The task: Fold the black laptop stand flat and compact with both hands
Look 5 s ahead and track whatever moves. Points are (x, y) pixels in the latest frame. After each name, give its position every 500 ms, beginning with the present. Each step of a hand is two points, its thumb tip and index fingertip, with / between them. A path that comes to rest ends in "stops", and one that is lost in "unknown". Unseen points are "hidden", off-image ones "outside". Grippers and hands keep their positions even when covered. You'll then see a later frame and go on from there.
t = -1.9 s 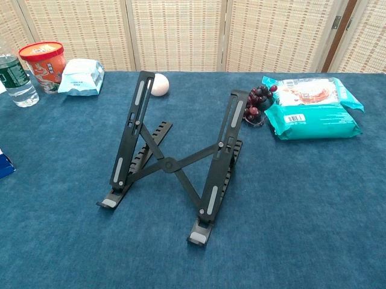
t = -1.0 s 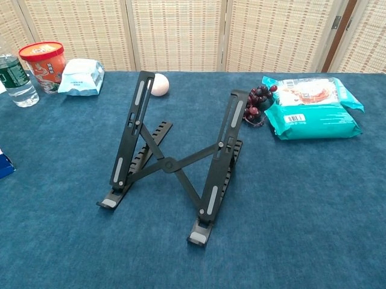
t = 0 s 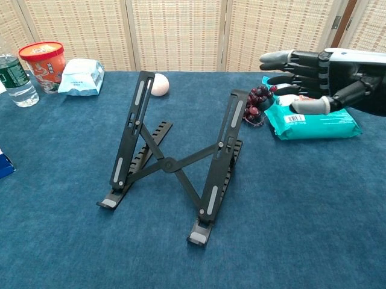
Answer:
black folding laptop stand: (176, 159) (176, 159) (169, 163) (166, 168) (162, 171) (155, 174) (148, 179) (149, 177) (150, 177) (150, 177) (145, 180)
right robot hand: (291, 107)/(261, 58) (249, 96)/(230, 58) (231, 99)/(213, 71) (234, 104)/(209, 72) (229, 96)/(194, 59) (210, 96)/(162, 48) (194, 120)/(137, 57) (204, 120)/(157, 61) (198, 144)/(157, 89) (194, 168)/(156, 112) (191, 187)/(156, 131)

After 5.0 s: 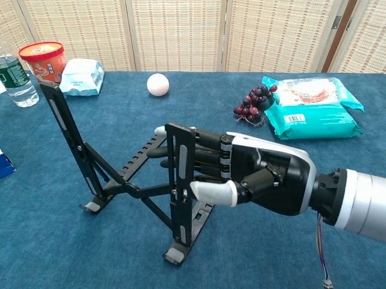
black folding laptop stand: (145, 180) (146, 180) (146, 181) (144, 183) (144, 187) (146, 189) stops
left robot hand: outside outside outside outside outside outside outside (0, 120)/(36, 80) (12, 124)/(62, 84) (41, 134)/(97, 100) (56, 147)/(112, 119)
right robot hand: (191, 187)/(156, 131) (188, 196)/(155, 141) (188, 192)/(158, 141) (187, 187)/(160, 144) (187, 196)/(160, 156) (185, 206)/(155, 162) (216, 191)/(179, 139) (284, 161)/(236, 97) (342, 140)/(288, 68) (371, 123)/(320, 50) (380, 114)/(331, 42)

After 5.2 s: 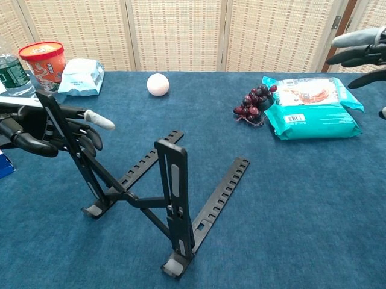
black folding laptop stand: (147, 189) (147, 189) (146, 191) (145, 190) (145, 190) (145, 190) (145, 190) (162, 182) (169, 192) stops
left robot hand: (57, 152)/(113, 127) (68, 148)/(121, 124) (74, 153)/(127, 131) (70, 143)/(125, 122) (52, 136)/(109, 107) (42, 147)/(101, 102) (66, 155)/(115, 98) (101, 142)/(135, 89) (95, 123)/(124, 69) (74, 141)/(110, 79) (55, 150)/(93, 84)
right robot hand: (381, 114)/(333, 42) (385, 112)/(340, 39) (385, 111)/(347, 37) (385, 111)/(348, 37) (385, 99)/(351, 24) (385, 72)/(360, 0) (385, 72)/(368, 0) (385, 71)/(374, 0) (385, 75)/(376, 0) (385, 99)/(346, 23) (338, 140)/(285, 75)

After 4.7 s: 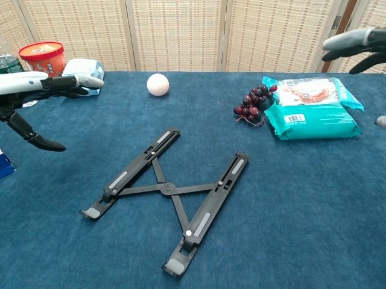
black folding laptop stand: (170, 194) (170, 194) (170, 194) (170, 194) (169, 193) (159, 188) (153, 186) stops
left robot hand: (64, 149)/(102, 84) (48, 151)/(87, 83) (36, 145)/(73, 77) (31, 144)/(69, 75) (26, 145)/(65, 75) (26, 143)/(63, 76) (35, 144)/(73, 84) (60, 152)/(99, 99) (82, 158)/(119, 108) (94, 166)/(130, 115) (100, 170)/(136, 119)
right robot hand: (376, 122)/(324, 45) (312, 152)/(259, 95) (282, 167)/(234, 117) (263, 174)/(219, 127) (247, 168)/(207, 124) (225, 154)/(190, 112) (220, 137)/(184, 91) (227, 150)/(179, 102) (226, 173)/(171, 127) (223, 184)/(168, 141) (220, 188)/(166, 145)

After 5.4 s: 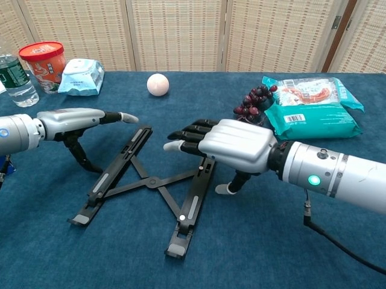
black folding laptop stand: (153, 186) (151, 185) (148, 182) (145, 179) stops
left robot hand: (103, 172)/(138, 120) (102, 171)/(137, 120) (102, 172)/(136, 121) (103, 173)/(136, 123) (105, 174)/(137, 125) (107, 176)/(138, 127) (109, 173)/(140, 123) (89, 146)/(117, 92) (55, 133)/(84, 76) (41, 127)/(69, 69) (33, 125)/(59, 68)
right robot hand: (217, 190)/(165, 147) (208, 188)/(156, 144) (200, 183)/(149, 138) (192, 177)/(142, 130) (185, 172)/(138, 124) (183, 170)/(137, 121) (183, 166)/(138, 116) (191, 154)/(142, 103) (200, 158)/(138, 119) (195, 176)/(126, 148) (184, 185)/(114, 166)

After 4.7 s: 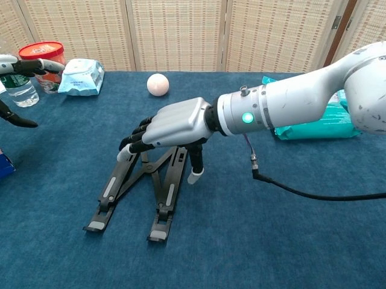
black folding laptop stand: (146, 179) (146, 179) (139, 178) (133, 175) (126, 173) (159, 181) stops
left robot hand: (37, 126)/(64, 69) (30, 124)/(55, 67) (30, 124)/(54, 67) (30, 126)/(54, 70) (28, 128)/(53, 71) (30, 128)/(54, 71) (29, 126)/(54, 70) (16, 121)/(42, 61) outside outside outside
right robot hand: (189, 182)/(119, 160) (180, 188)/(109, 172) (171, 187)/(104, 172) (159, 185)/(98, 169) (148, 181)/(93, 165) (134, 164)/(92, 158) (147, 163)/(93, 145) (198, 117)/(145, 82) (292, 82)/(248, 28) outside outside

